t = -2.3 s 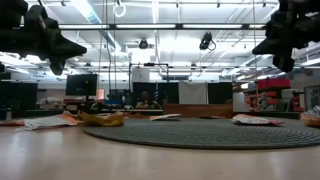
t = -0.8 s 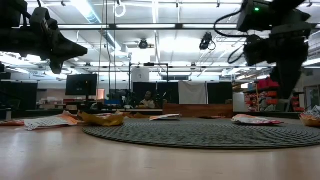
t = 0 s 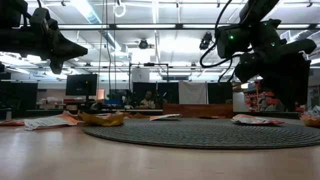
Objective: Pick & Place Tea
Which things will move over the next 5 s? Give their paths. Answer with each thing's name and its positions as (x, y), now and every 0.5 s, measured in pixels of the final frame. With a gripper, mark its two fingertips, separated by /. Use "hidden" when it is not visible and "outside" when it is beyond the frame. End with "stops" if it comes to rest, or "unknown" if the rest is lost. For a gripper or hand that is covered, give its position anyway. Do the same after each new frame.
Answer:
orange and white tea packet: (313, 118) (313, 118) (314, 114) (249, 78) (184, 41) (132, 12) (129, 7) (128, 6) (128, 5) (130, 7) (129, 19)
robot's left gripper: (87, 54)/(87, 53) (87, 54)/(87, 53) (87, 54)/(87, 52) (88, 48)/(88, 47) (83, 16)/(83, 14) (91, 14)/(93, 5) (116, 6)/outside (125, 5)/outside (127, 2)/(128, 0) (127, 4)/(127, 4) (126, 18)/(126, 18)
robot's right gripper: (306, 106)/(296, 112) (315, 122)/(305, 126) (319, 115)/(318, 115) (259, 66)/(259, 66) (157, 24)/(157, 24) (136, 19)/(136, 19) (132, 5)/(132, 5) (132, 5)/(132, 5) (132, 5)/(132, 5) outside/(135, 4) outside

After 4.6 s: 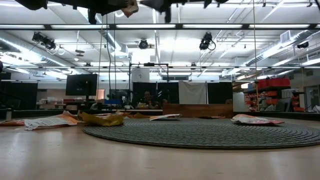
orange and white tea packet: (130, 8) (129, 21) (128, 23) (127, 25) (133, 28) (150, 44) (166, 82) (176, 85) (176, 93) (176, 101) hidden
robot's left gripper: (126, 6)/(126, 6) (126, 20)/(126, 20) (124, 25)/(124, 25) (124, 24)/(124, 24) (124, 24)/(124, 22) (124, 26)/(124, 20) (124, 26)/(124, 20) (124, 24)/(124, 19) stops
robot's right gripper: outside/(141, 1) outside/(144, 4) (129, 10)/(129, 20) (132, 17)/(132, 23) (135, 25)/(135, 25) (154, 39)/(154, 39) (170, 77)/(170, 77) (180, 81)/(180, 81) (177, 93)/(177, 93) (178, 96)/(178, 96) (177, 98)/(178, 99)

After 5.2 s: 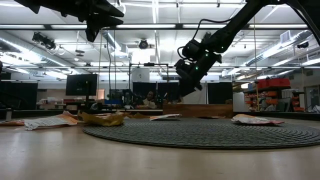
red-orange tea packet with dark label: (105, 115) (105, 115) (105, 115) (105, 115) (105, 115) (105, 115) (105, 115) (105, 115) (108, 107) (110, 101) hidden
robot's left gripper: (123, 23)/(124, 17) (123, 23)/(124, 17) (115, 45)/(119, 41) (113, 64)/(117, 63) (106, 91)/(117, 92) (100, 110)/(109, 113) (103, 111)/(112, 113) (102, 115)/(111, 116) (109, 115)/(110, 115) (121, 74)/(122, 74) (125, 3)/(125, 2)
robot's right gripper: (174, 97)/(177, 98) (168, 80)/(170, 82) (170, 52)/(170, 56) (158, 37)/(158, 42) (155, 29)/(154, 34) (147, 20)/(147, 26) (145, 17)/(145, 23) (145, 18)/(145, 25) (144, 20)/(145, 26) (148, 23)/(148, 28) (147, 11)/(147, 17)

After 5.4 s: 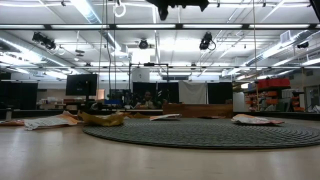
robot's left gripper: outside outside outside outside outside outside outside outside outside outside (133, 11)/(132, 13)
robot's right gripper: outside outside outside outside outside outside outside outside outside (154, 7)/(154, 7) (152, 2)/(152, 2)

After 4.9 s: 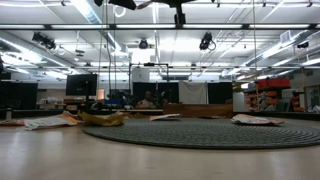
red-orange tea packet with dark label: (144, 4) (144, 2) (144, 1) (144, 1) (144, 1) (143, 6) (142, 6) (138, 7) (134, 10) (134, 10) (139, 15)
robot's left gripper: (135, 9)/(134, 10) (134, 3)/(131, 11) outside outside/(139, 1) outside (138, 11)/(138, 11) (136, 10)/(136, 10) (132, 10)/(132, 10) (127, 14)/(127, 14) (127, 14)/(127, 14) (127, 17)/(127, 15)
robot's right gripper: (152, 0)/(152, 0) outside outside outside outside outside outside outside/(145, 0) outside/(136, 6) outside/(135, 3) (141, 11)/(141, 11)

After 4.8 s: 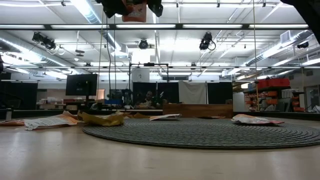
red-orange tea packet with dark label: (134, 10) (154, 29) (178, 55) (190, 76) (195, 94) (196, 100) (197, 102) stops
robot's left gripper: (128, 16)/(128, 15) (122, 21)/(122, 19) (124, 22)/(124, 20) outside outside outside outside (129, 9)/(129, 5) (94, 45)/(92, 38) (52, 103)/(46, 98) (40, 106)/(28, 106)
robot's right gripper: (135, 2)/(135, 2) (152, 23)/(152, 23) (180, 48)/(180, 48) (193, 77)/(193, 77) (194, 92)/(194, 92) (194, 98)/(194, 98) (194, 99)/(196, 99) (188, 75)/(191, 77) (175, 51)/(177, 57) (172, 43)/(174, 51) (170, 42)/(173, 50)

